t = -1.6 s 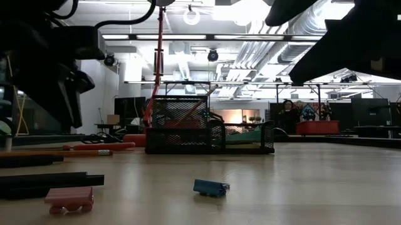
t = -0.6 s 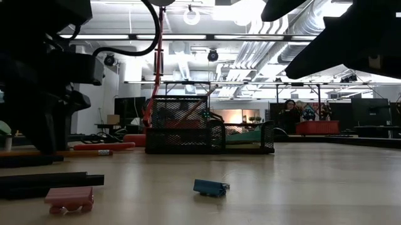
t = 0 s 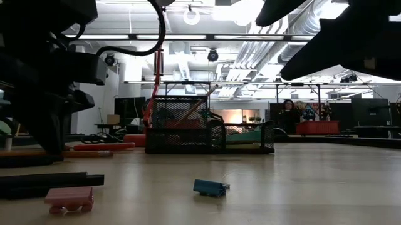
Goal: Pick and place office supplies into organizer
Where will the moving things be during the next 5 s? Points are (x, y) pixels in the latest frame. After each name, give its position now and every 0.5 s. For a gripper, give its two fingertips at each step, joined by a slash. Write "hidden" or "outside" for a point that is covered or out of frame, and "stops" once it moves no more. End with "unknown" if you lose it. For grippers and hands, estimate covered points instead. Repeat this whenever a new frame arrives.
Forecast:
orange pencil: (53, 154) (84, 95) (115, 35) (131, 8) (137, 4) (141, 1) (139, 0) (141, 0) (149, 2) (172, 14) (191, 35)
robot's left gripper: (68, 160)/(68, 160) (80, 130)/(80, 130) (148, 34)/(148, 34) outside outside outside outside outside outside (153, 10)/outside (119, 11)/(118, 3)
robot's right gripper: (257, 28)/(278, 73) (224, 28)/(246, 66) outside/(247, 6) outside outside outside outside outside outside outside (206, 13)/(206, 13)

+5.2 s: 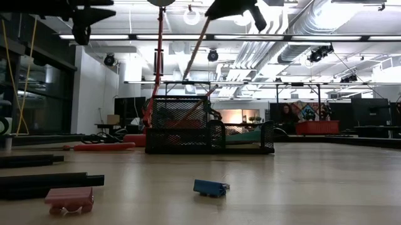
orange pencil: (196, 47) (186, 74) (184, 89) (190, 98) (191, 101) stops
robot's left gripper: (113, 11)/(112, 3) (112, 15)/(111, 8) (112, 14)/(110, 6) (111, 13)/(110, 6) (111, 13)/(110, 6) (112, 14)/(110, 6) (111, 14)/(109, 6) (109, 21)/(107, 13) (104, 44)/(100, 35) (62, 62)/(57, 50) (39, 68)/(32, 53)
robot's right gripper: (207, 19)/(207, 19) (194, 44)/(194, 44) (192, 56)/(192, 56) (193, 66)/(195, 67) (196, 72)/(204, 76) (185, 73)/(203, 86) (185, 67)/(203, 82) (218, 46)/(235, 57) (247, 28)/(263, 40) (281, 24)/(293, 32) outside

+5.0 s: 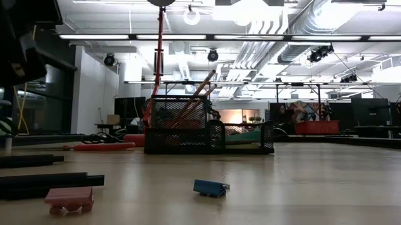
black pen: (19, 161) (19, 161) (19, 161) (12, 162) (10, 162) (15, 154) (44, 84) hidden hidden hidden hidden
robot's left gripper: (39, 68)/(32, 53) (53, 127)/(47, 123) (56, 137)/(52, 137) (22, 169)/(16, 171) (18, 178)/(13, 181) (20, 173)/(20, 173) (77, 103)/(77, 103) outside outside outside outside

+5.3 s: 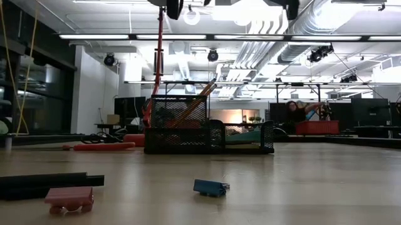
black pen: (209, 0) (210, 0) (210, 0) (215, 1) (220, 4) (211, 24) (197, 51) (199, 67) (202, 82) (200, 99) (201, 111)
robot's left gripper: outside outside outside outside (208, 4)/outside (165, 10)/(166, 5) outside outside outside outside outside
robot's right gripper: outside outside outside outside outside (217, 2)/(217, 2) (195, 42)/(195, 42) (194, 62)/(194, 62) (199, 61)/(199, 61) (196, 85)/(196, 85) (201, 95)/(202, 95)

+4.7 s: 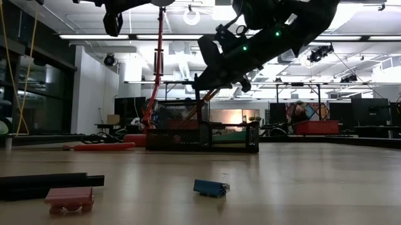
black pen: (199, 106) (202, 114) (184, 118) stops
black pen: (34, 185) (34, 185) (34, 185) (34, 185) (34, 185) (34, 185) (34, 185) (34, 185) (34, 185) (36, 186) (48, 171)
robot's left gripper: outside outside outside (151, 2)/outside (138, 21)/(137, 15) (102, 65)/(98, 58) (109, 73)/(103, 64) (72, 136)/(55, 129) (66, 170)/(45, 167) (73, 209)/(59, 216) (82, 202)/(82, 202)
robot's right gripper: (195, 88)/(195, 88) (199, 94)/(204, 96) (192, 81)/(206, 90) (171, 20)/(183, 35) (181, 1)/(192, 26) outside/(197, 5) outside outside outside outside outside

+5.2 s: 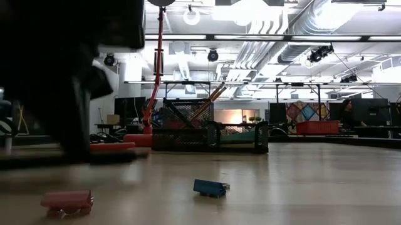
black pen: (56, 161) (123, 194) (138, 201) (138, 201) (138, 201) (138, 201) (138, 201) (156, 197) (141, 189) (75, 214) (78, 214)
pink binder clip: (68, 202) (60, 206) (59, 207) (59, 207) (59, 207) (59, 207) (59, 207) (59, 207) (59, 207) hidden hidden
robot's left gripper: (112, 164)/(112, 164) (160, 48)/(160, 48) outside (146, 84)/(119, 84) (144, 127)/(109, 135) (141, 154)/(106, 162) (124, 190)/(93, 201) (102, 209)/(98, 211) (119, 174)/(118, 174) (116, 130)/(116, 130) (158, 50)/(151, 44)

